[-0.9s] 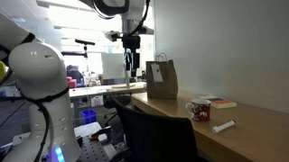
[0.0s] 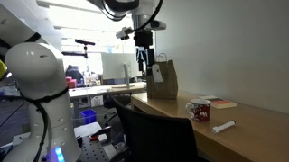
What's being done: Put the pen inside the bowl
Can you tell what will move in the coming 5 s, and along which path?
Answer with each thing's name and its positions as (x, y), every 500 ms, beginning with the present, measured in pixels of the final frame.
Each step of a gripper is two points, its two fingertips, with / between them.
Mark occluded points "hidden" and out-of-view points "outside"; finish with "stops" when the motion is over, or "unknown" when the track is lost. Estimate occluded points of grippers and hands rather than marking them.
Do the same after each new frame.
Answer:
white marker pen: (224, 126) (224, 126) (224, 126) (224, 126) (224, 127) (224, 127) (219, 121) (203, 103) (190, 91) (195, 94) (198, 95)
gripper: (150, 75)/(142, 71) (186, 85)/(171, 82) (210, 107)/(191, 101) (227, 121)/(205, 113) (228, 129)/(212, 123) (222, 131)/(217, 129) (222, 129)/(217, 126) (200, 102)/(195, 100) (189, 89)/(185, 88) (195, 93)/(190, 92) (199, 93)/(194, 92)

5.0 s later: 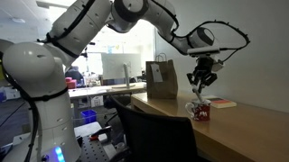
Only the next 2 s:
white marker pen: (198, 95) (197, 100) (198, 106) stops
gripper: (199, 93)/(194, 92) (201, 95)/(193, 94) (216, 78)/(197, 79) (210, 65)/(192, 65) (195, 65)/(182, 64)

